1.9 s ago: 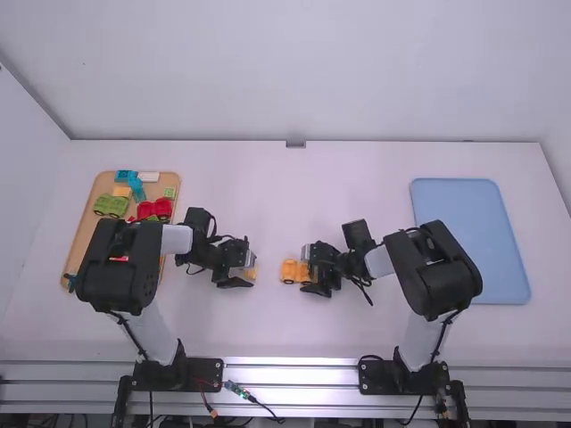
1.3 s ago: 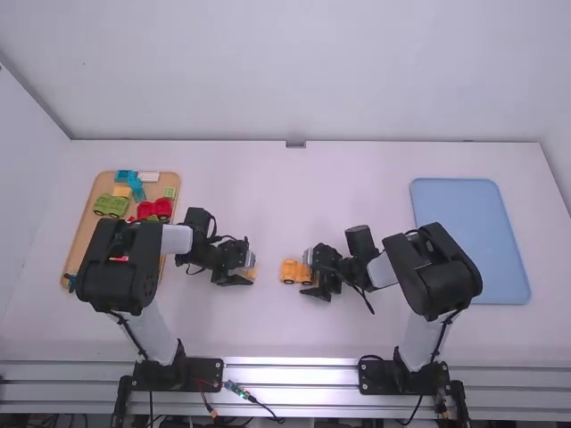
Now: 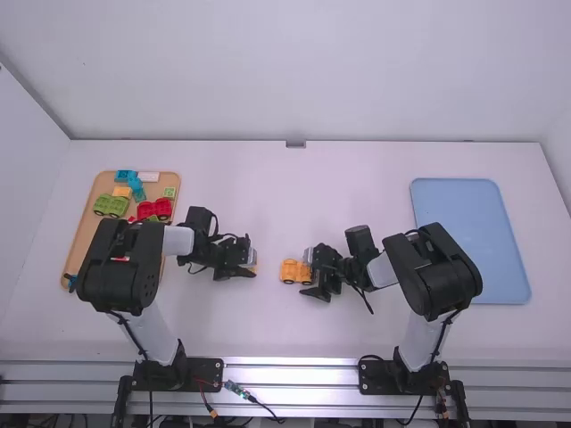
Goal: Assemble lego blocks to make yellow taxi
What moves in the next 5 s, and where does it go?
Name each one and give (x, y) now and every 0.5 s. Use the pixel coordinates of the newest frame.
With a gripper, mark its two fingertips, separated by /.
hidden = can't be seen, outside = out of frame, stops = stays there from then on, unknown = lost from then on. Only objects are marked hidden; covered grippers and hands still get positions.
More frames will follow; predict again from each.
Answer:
yellow lego brick: (250, 268) (255, 255) (270, 259) (281, 262) (285, 262) (287, 261) (285, 261) (285, 261) (283, 262) stops
robot's left gripper: (255, 265)/(255, 272) (259, 252)/(259, 259) (281, 255)/(280, 263) (286, 260)/(285, 268) (289, 254)/(289, 262) (292, 256)/(292, 264) (291, 256)/(291, 263) (290, 255)/(290, 263) (291, 242)/(290, 273) (288, 253)/(288, 254) (287, 257)/(287, 257)
robot's right gripper: (300, 291)/(304, 258) (299, 287)/(303, 255) (297, 285)/(300, 253) (295, 279)/(297, 256) (295, 276)/(296, 257) (294, 273)/(296, 254) (289, 273)/(290, 254) stops

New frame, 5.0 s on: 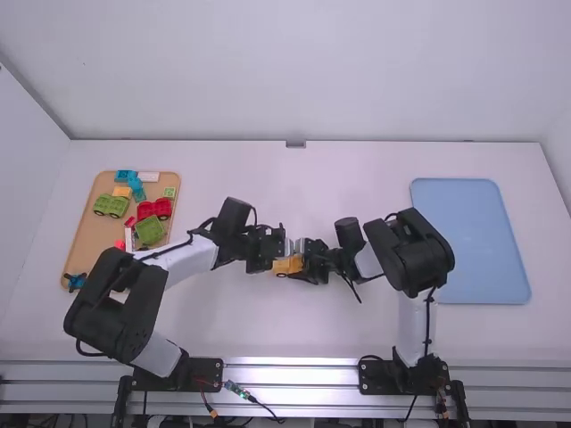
robot's left gripper: (287, 257)/(287, 257) (285, 256)/(285, 256) (283, 259)/(283, 259) (285, 260)/(285, 260) (287, 259)/(287, 259) (285, 261)/(285, 261) (287, 262)/(287, 262) (287, 261)/(287, 261) (282, 245)/(282, 245) (253, 202)/(262, 234) (232, 188)/(250, 215)
robot's right gripper: (289, 274)/(290, 255) (288, 274)/(290, 255) (290, 273)/(291, 254) (289, 273)/(291, 254) (288, 273)/(289, 254) (288, 273)/(289, 255) (288, 273)/(289, 255) (288, 273)/(289, 254) (288, 273)/(289, 254) (288, 277)/(290, 249) (295, 274)/(299, 243)

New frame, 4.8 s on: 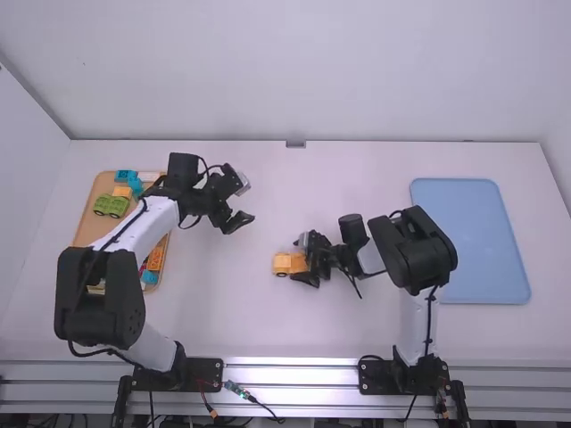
robot's left gripper: (237, 190)/(253, 218) (223, 182)/(246, 204) (172, 148)/(206, 158) (130, 127)/(166, 124) (112, 164)/(142, 148) (110, 177)/(135, 156) (114, 193)/(132, 170) (112, 197)/(125, 175) (113, 196)/(124, 175) (116, 191)/(130, 168) (122, 199)/(135, 177)
robot's right gripper: (291, 277)/(294, 245) (301, 276)/(307, 245) (313, 267)/(326, 237) stops

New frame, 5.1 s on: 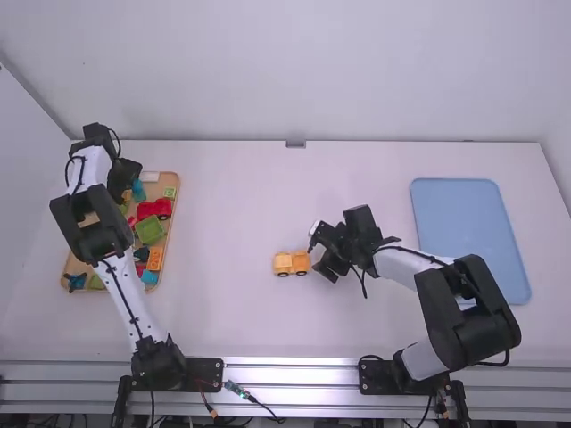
green wheeled lego base: (111, 208) (109, 209) (108, 210) (102, 208) (103, 207) (105, 210) (105, 211) (104, 212) stops
robot's left gripper: (121, 201)/(135, 177) (118, 202)/(131, 177) (115, 199)/(131, 173) (107, 204)/(122, 178) (110, 200)/(124, 179) (98, 198)/(114, 176) (116, 198)/(131, 176) (115, 204)/(129, 183) (116, 199)/(128, 179) (109, 204)/(120, 184) (110, 208)/(120, 191)

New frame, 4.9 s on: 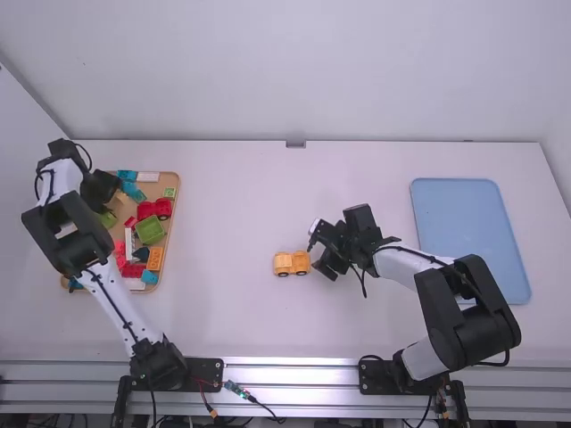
yellow lego brick: (120, 195) (120, 195) (120, 195) (120, 195) (118, 193) (112, 186) (118, 168) hidden hidden hidden hidden
robot's left gripper: (110, 208)/(121, 190) (114, 207)/(126, 190) (116, 205)/(128, 191) (116, 206)/(127, 194) (120, 202)/(123, 198) (115, 192)/(118, 188) (120, 171)/(124, 169) (234, 202)/(238, 206) (264, 219)/(266, 225) (272, 220)/(274, 226) (279, 222)/(280, 228)
robot's right gripper: (313, 265)/(327, 235) (313, 265)/(327, 235) (313, 266)/(328, 236) (313, 266)/(328, 236) (313, 266)/(328, 236) (309, 255)/(327, 227) (299, 241)/(320, 217) (296, 219)/(311, 201) (291, 226)/(300, 216) (290, 226)/(300, 218) (285, 226)/(296, 218)

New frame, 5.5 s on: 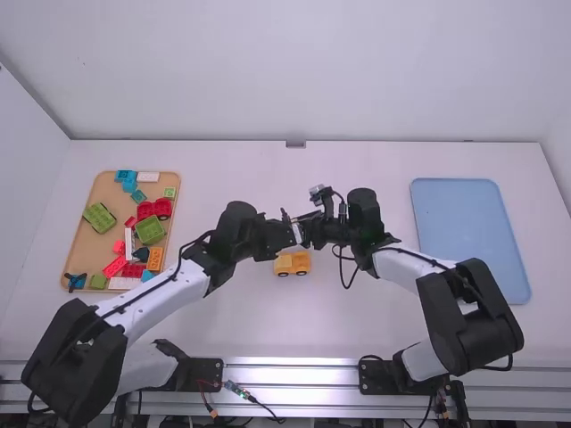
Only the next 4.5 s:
robot's left gripper: (286, 224)/(288, 230) (286, 224)/(288, 230) (286, 212)/(296, 249) (275, 211)/(290, 248) (273, 202)/(281, 238) (287, 216)/(286, 245) (295, 223)/(293, 252) (295, 227)/(294, 249) stops
robot's right gripper: (282, 228)/(290, 221) (284, 226)/(288, 222) (284, 224)/(289, 221) (297, 223)/(302, 218) (299, 235)/(302, 229) (296, 234)/(297, 225) (292, 241)/(292, 230) stops

